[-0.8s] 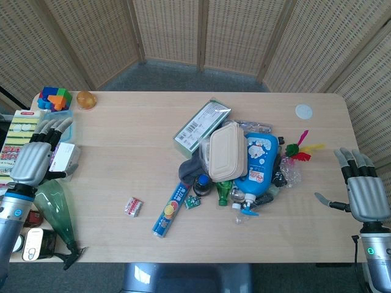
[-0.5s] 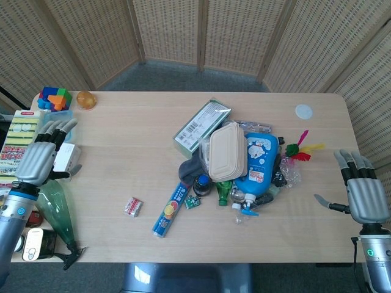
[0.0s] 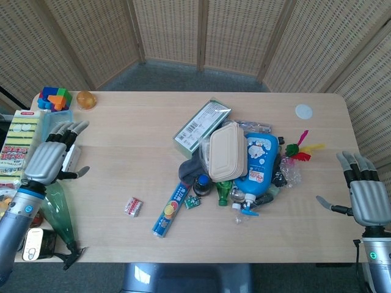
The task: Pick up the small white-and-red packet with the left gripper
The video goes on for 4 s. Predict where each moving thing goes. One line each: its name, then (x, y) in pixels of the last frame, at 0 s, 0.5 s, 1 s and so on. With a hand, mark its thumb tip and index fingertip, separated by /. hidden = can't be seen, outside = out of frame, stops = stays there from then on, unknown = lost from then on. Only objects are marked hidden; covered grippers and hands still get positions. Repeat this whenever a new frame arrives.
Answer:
small white-and-red packet: (134, 207) (134, 207) (134, 207) (134, 207) (132, 207) (129, 207) (121, 195) (109, 161) (115, 129)
left robot hand: (89, 167)/(88, 122) (109, 195)/(117, 161) (123, 215)/(135, 191) (128, 219)/(140, 198) (130, 219)/(141, 202) (130, 217)/(138, 203) (123, 205)/(130, 191) (112, 170)/(117, 156) (120, 139)/(125, 124)
right robot hand: (316, 197)/(338, 154) (319, 198)/(341, 155) (322, 199)/(344, 156) (327, 200)/(350, 157) (332, 201)/(357, 158) (334, 200)/(361, 158) (332, 200)/(358, 157) (328, 200)/(353, 157) (330, 201)/(355, 159)

